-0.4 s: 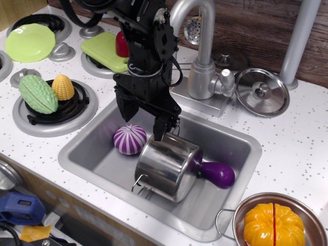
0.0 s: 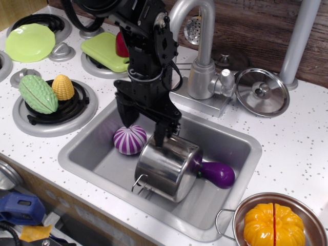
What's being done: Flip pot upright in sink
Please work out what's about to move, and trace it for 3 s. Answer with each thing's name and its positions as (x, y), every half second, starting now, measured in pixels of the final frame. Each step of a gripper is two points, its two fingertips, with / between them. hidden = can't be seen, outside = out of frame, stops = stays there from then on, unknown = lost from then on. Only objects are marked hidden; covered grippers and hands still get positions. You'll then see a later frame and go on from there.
black robot gripper: (127, 127)/(158, 146) (135, 137)/(162, 146) (144, 146)/(165, 145) (152, 156)/(168, 145) (156, 160)/(170, 149) (158, 162)/(172, 153) (160, 164)/(174, 158)

